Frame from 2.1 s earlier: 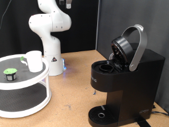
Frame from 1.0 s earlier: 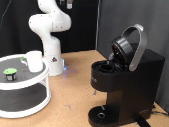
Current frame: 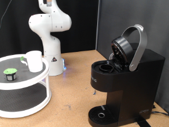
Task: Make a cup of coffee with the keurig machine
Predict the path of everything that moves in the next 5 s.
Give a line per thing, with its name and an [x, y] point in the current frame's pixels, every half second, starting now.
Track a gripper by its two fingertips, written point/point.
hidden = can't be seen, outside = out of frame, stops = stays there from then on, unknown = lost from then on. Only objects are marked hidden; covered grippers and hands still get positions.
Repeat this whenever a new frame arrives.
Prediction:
white robot gripper: [49, 5]/[45, 3] [32, 4]/[29, 2] [17, 4]/[15, 1] [10, 5]/[9, 2] [7, 5]/[7, 3] [7, 11]/[4, 9] [7, 17]/[1, 15] [12, 22]/[2, 20] [18, 27]/[5, 24] [21, 34]/[4, 31] [22, 42]/[3, 40]

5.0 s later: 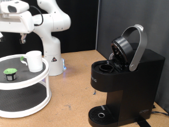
white robot gripper: [22, 42]/[3, 40] [20, 46]/[1, 44] [17, 50]/[0, 48] [14, 55]/[0, 52] [16, 57]/[0, 55] [19, 60]/[0, 58] [22, 64]/[2, 62] [22, 68]/[3, 66] [21, 71]/[2, 69] [21, 72]/[3, 70] [19, 71]/[5, 70]

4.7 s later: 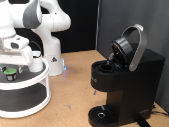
coffee pod with green lid: [11, 74] [11, 74] [8, 68] [7, 59] [17, 61] [28, 62] [42, 60] [52, 57] [56, 51] [64, 47] [73, 43]
white robot gripper: [20, 72]/[4, 70] [18, 71]/[6, 70] [16, 65]/[3, 64] [15, 56]/[2, 55] [23, 57]/[11, 57] [32, 57]/[24, 57] [44, 54]/[38, 55] [53, 51]/[48, 53] [58, 48]/[52, 47] [66, 44]/[60, 43] [76, 40]/[68, 38]

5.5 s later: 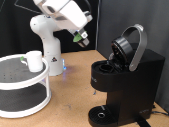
coffee pod with green lid: [82, 40] [86, 40] [90, 41] [94, 43] [98, 48] [102, 52] [103, 56] [103, 60] [104, 63] [105, 65] [106, 68]
white robot gripper: [85, 36]/[77, 34] [89, 37]/[81, 35] [94, 38]/[85, 35] [98, 40]/[89, 38] [103, 46]/[93, 43] [107, 51]/[97, 48] [108, 55]/[98, 52] [108, 59]/[98, 55] [109, 63]/[99, 58] [111, 66]/[100, 61] [113, 66]/[100, 61]

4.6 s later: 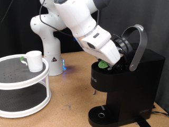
coffee pod with green lid: [105, 65] [106, 69] stops
white robot gripper: [111, 66]/[100, 61] [114, 66]/[100, 61] [116, 64]/[101, 58] [108, 56]/[93, 51] [101, 44]/[88, 41] [94, 32]/[83, 29] [93, 22]/[82, 21] [108, 16]/[95, 16] [127, 12]/[111, 13] [129, 11]/[113, 8] [142, 4]/[125, 4]

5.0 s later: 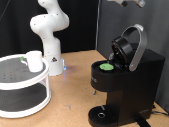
white robot gripper: [142, 4]/[125, 4] [148, 8]/[130, 6] [152, 12]/[136, 10] [150, 18]/[143, 16] [149, 23]/[145, 22] [146, 26]/[143, 25] [138, 22]/[136, 21] [136, 15]/[133, 16] [140, 14]/[138, 14] [145, 23]/[142, 22] [146, 27]/[143, 26]

